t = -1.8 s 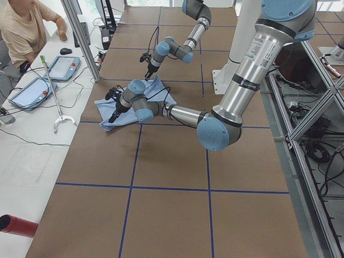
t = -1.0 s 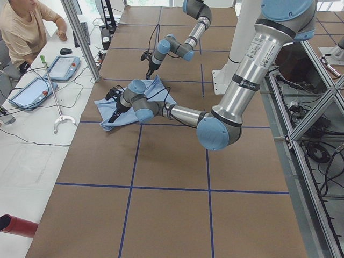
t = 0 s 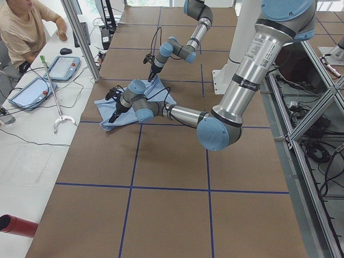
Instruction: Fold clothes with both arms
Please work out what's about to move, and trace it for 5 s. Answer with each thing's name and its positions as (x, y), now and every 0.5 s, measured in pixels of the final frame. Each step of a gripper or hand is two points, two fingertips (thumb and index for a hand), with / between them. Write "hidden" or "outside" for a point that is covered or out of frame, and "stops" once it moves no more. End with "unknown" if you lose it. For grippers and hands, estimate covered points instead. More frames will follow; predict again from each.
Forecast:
light blue shirt: (135, 103) (135, 103) (139, 101) (148, 94) (157, 87) (162, 84) stops
hand on the left: (34, 60)/(32, 63) (34, 60)/(32, 63) (33, 54)/(31, 57) (31, 38)/(28, 39) (29, 22)/(26, 20) (29, 16)/(25, 13) (29, 16)/(25, 13) (29, 15)/(25, 12) (31, 17)/(29, 15) (39, 23)/(39, 24) (47, 29)/(50, 32)
robot's right gripper: (149, 82)/(151, 79) (150, 82)/(151, 80) (149, 80)/(149, 80) (153, 73)/(154, 73) (177, 67)/(177, 67) (188, 67)/(189, 67) (189, 67)/(189, 62) (195, 69)/(193, 63) (194, 68)/(194, 67) (193, 67)/(193, 67) (192, 63)/(192, 63)

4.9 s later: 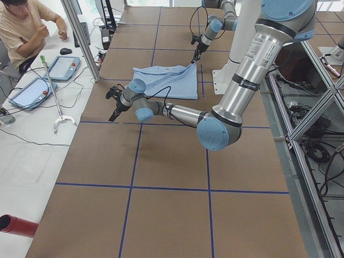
hand on the left: (46, 28)/(48, 32) (58, 33)/(62, 34) (66, 35)/(70, 35) (66, 34)/(69, 35) stops
robot's left gripper: (111, 120)/(119, 111) (111, 120)/(119, 111) (113, 119)/(120, 109) (125, 105)/(129, 94) (150, 94)/(152, 82) (177, 93)/(177, 83) (185, 96)/(184, 89) (190, 97)/(189, 90) (193, 97)/(193, 91) (195, 97)/(194, 91) (197, 93)/(197, 93)
robot's right gripper: (192, 63)/(192, 63) (196, 62)/(196, 62) (191, 62)/(192, 59) (172, 50)/(175, 46) (162, 44)/(166, 40) stops

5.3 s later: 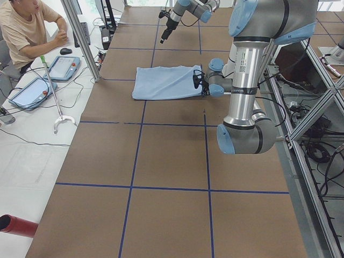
hand on the left: (63, 33)/(67, 33) (63, 33)/(66, 33) (63, 33)/(66, 33) (63, 33)/(66, 33) (63, 33)/(67, 34) (63, 32)/(67, 33) (62, 31)/(66, 32) (51, 43)/(53, 45) (39, 56)/(39, 59) (27, 69)/(25, 73) (30, 63)/(30, 66)
robot's left gripper: (202, 93)/(202, 93) (204, 94)/(204, 92) (207, 95)/(205, 86) (207, 99)/(205, 89) (206, 100)/(204, 92) (206, 99)/(204, 92) (206, 98)/(205, 93) (206, 95)/(205, 94) (205, 92)/(205, 92) stops
robot's right gripper: (161, 43)/(165, 39) (161, 43)/(166, 39) (162, 44)/(166, 40) (162, 44)/(166, 40) (162, 44)/(166, 40) (162, 44)/(166, 40) (162, 44)/(166, 40) (164, 46)/(169, 43) (174, 55)/(178, 53) (190, 64)/(193, 62) (196, 69)/(200, 67)

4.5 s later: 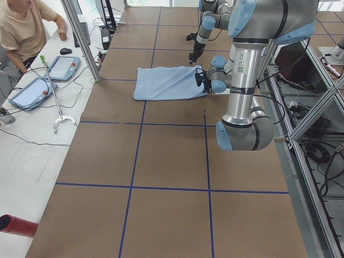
light blue shirt: (170, 84) (170, 84) (170, 84) (170, 84) (170, 84) (170, 83) (172, 83) (175, 81) (178, 80) (174, 82) (170, 85)
hand on the left: (26, 69)/(25, 73) (30, 63)/(30, 66) (34, 57)/(35, 59) (38, 50)/(41, 52) (37, 31)/(38, 32) (36, 12)/(35, 11) (35, 4)/(33, 1) (35, 5)/(33, 1) (34, 5)/(32, 2) (32, 6)/(29, 3) (29, 7)/(25, 4)
robot's left gripper: (204, 92)/(204, 91) (204, 92)/(204, 91) (204, 91)/(204, 91) (204, 91)/(204, 91) (204, 91)/(204, 91) (204, 91)/(204, 91) (204, 89)/(204, 89) (206, 79)/(206, 78) (209, 67)/(209, 67) (191, 70)/(191, 69) (171, 81)/(171, 80)
robot's right gripper: (190, 64)/(194, 62) (196, 70)/(200, 67) (197, 71)/(201, 68) (198, 71)/(202, 68) (199, 72)/(203, 69) (200, 71)/(200, 71) (198, 69)/(198, 69) (198, 60)/(198, 60) (201, 48)/(202, 48) (187, 51)/(187, 50) (166, 60)/(166, 60)

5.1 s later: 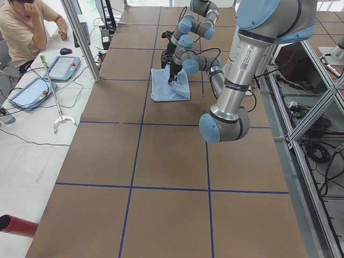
light blue shirt: (170, 85) (169, 85) (168, 85) (167, 85) (167, 85) (166, 85) (166, 85) (166, 85) (166, 85) (161, 87) (156, 90)
robot's left gripper: (169, 82)/(169, 82) (158, 92)/(158, 92) (156, 96)/(156, 95) (153, 96)/(155, 87) (152, 96)/(154, 86) (152, 97)/(154, 87) (152, 97)/(154, 87) (155, 99)/(158, 89) (162, 101)/(164, 92) (152, 104)/(153, 95) (133, 109)/(136, 101)
robot's right gripper: (164, 61)/(164, 61) (157, 66)/(158, 66) (156, 68)/(157, 67) (156, 69)/(161, 65) (163, 76)/(167, 69) (160, 77)/(162, 68) (145, 72)/(148, 64) (132, 59)/(136, 52) stops

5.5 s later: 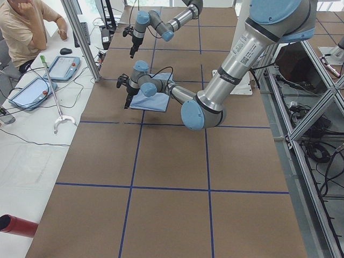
hand on the left: (23, 6)/(19, 4) (24, 6)/(20, 3) (25, 5)/(22, 3) (26, 4)/(24, 2) (27, 5)/(25, 2) (33, 10)/(32, 7) (49, 20)/(52, 20) (60, 29)/(64, 30) (63, 32)/(67, 33) stops
robot's left gripper: (126, 108)/(129, 99) (126, 111)/(129, 103) (126, 114)/(129, 105) (123, 109)/(127, 101) (113, 112)/(121, 103) (101, 130)/(113, 119) (110, 168)/(123, 153) (133, 190)/(143, 172) (141, 192)/(149, 174) (143, 195)/(151, 176) (149, 196)/(155, 177)
robot's right gripper: (132, 58)/(136, 51) (133, 58)/(137, 52) (133, 58)/(137, 52) (133, 56)/(137, 50) (137, 38)/(139, 33) (149, 13)/(149, 8) (168, 6)/(168, 1) (178, 6)/(179, 1) stops

